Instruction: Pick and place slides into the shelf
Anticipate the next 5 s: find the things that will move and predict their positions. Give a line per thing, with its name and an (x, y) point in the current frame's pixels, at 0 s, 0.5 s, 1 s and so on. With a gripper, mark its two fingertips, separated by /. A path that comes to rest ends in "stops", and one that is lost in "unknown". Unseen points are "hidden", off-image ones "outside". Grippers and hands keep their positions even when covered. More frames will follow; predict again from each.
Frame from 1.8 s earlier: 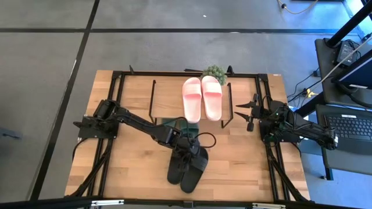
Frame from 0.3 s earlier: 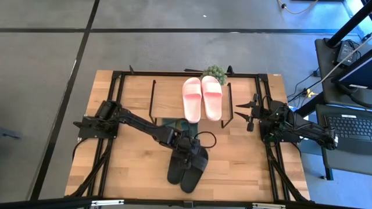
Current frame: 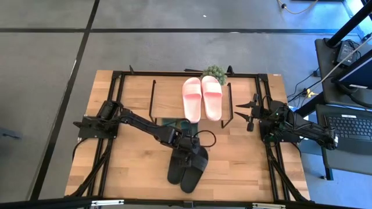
robot's left gripper: (193, 149)/(193, 153) (192, 142)/(192, 145) (191, 136)/(191, 140) (191, 139)/(191, 143) (188, 137)/(189, 141) (197, 143)/(197, 147) (198, 142)/(200, 145) (197, 139)/(198, 142) (198, 141)/(199, 144) (195, 136)/(196, 139) (193, 133)/(194, 136)

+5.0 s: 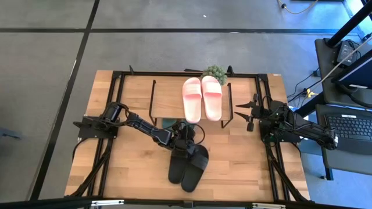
black slide sandal: (179, 161) (178, 162) (177, 162) (177, 163) (177, 163) (176, 159) (176, 158) (176, 158) (176, 155) stops
robot's left gripper: (193, 133)/(194, 136) (191, 134)/(192, 137) (197, 140)/(199, 143) (193, 160)/(192, 163) (185, 164)/(185, 168) (182, 157)/(181, 160) (183, 160)/(183, 164) (181, 154)/(181, 157) (179, 148)/(179, 151) stops

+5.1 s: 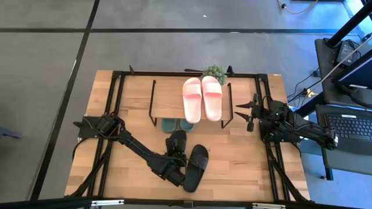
black slide sandal: (177, 153) (177, 152) (177, 152) (177, 152) (177, 152) (178, 152) (178, 152) (178, 152) (178, 152) (186, 154) (196, 157)
robot's left gripper: (180, 146)/(180, 153) (178, 141)/(178, 149) (180, 137)/(181, 145) (182, 139)/(183, 146) (182, 140)/(182, 145) (182, 143)/(182, 143) (182, 144)/(182, 144) (182, 144)/(182, 144) (182, 143)/(182, 144) (182, 147)/(182, 147) (201, 147)/(201, 147)

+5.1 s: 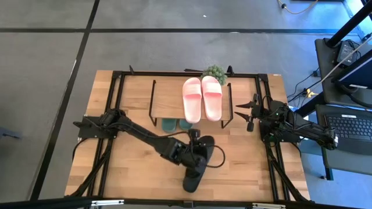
black slide sandal: (198, 157) (203, 150) (205, 147) (205, 147) (204, 148) (203, 148) (203, 147) (202, 146) (202, 146) (202, 143) (202, 142)
robot's left gripper: (205, 145)/(205, 145) (209, 138)/(209, 138) (211, 135)/(211, 135) (211, 137)/(211, 137) (210, 136)/(210, 136) (210, 141)/(210, 141) (209, 138)/(209, 138) (209, 136)/(209, 137) (209, 136)/(209, 137) (206, 133)/(206, 133) (207, 131)/(207, 131)
robot's right gripper: (234, 112)/(235, 106) (234, 112)/(235, 106) (234, 112)/(235, 106) (234, 112)/(235, 106) (235, 108)/(236, 105) (244, 121)/(240, 119) (259, 119)/(254, 115) (247, 99)/(246, 96) (227, 127)/(228, 124) (226, 154)/(228, 151) (217, 163)/(220, 160)

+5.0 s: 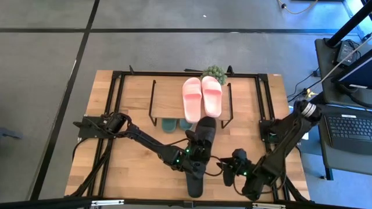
robot's left gripper: (207, 131)/(207, 131) (204, 132)/(204, 132) (205, 133)/(205, 133) (206, 134)/(206, 134) (205, 133)/(205, 133) (205, 133)/(205, 133) (205, 133)/(205, 133) (205, 133)/(205, 133) (205, 135)/(206, 137) (204, 136)/(207, 142) (198, 145)/(203, 152)
robot's right gripper: (217, 163)/(220, 160) (214, 165)/(217, 161) (213, 165)/(216, 161) (211, 167)/(216, 161) (206, 167)/(213, 160) (202, 164)/(208, 157) (202, 164)/(207, 158) (203, 163)/(206, 160) stops

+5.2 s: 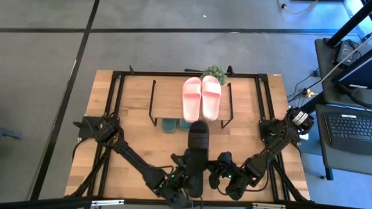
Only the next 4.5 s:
black slide sandal: (198, 146) (199, 149) (201, 152) (203, 154) (204, 157) (206, 158) (205, 154) (205, 149) (207, 141) (208, 134)
robot's left gripper: (196, 151)/(201, 159) (188, 160)/(191, 171) (182, 179)/(181, 191) (190, 191)/(183, 203) (170, 157)/(163, 169) (158, 150)/(151, 162) (152, 160)/(144, 171) (148, 165)/(140, 175) stops
robot's right gripper: (204, 164)/(205, 162) (206, 169)/(207, 167) (212, 170)/(213, 168) (215, 171)/(216, 169) (219, 179)/(219, 177) (214, 176)/(216, 175) (210, 175)/(211, 175) (209, 166)/(210, 166) (209, 155)/(210, 155) (209, 148)/(210, 148)

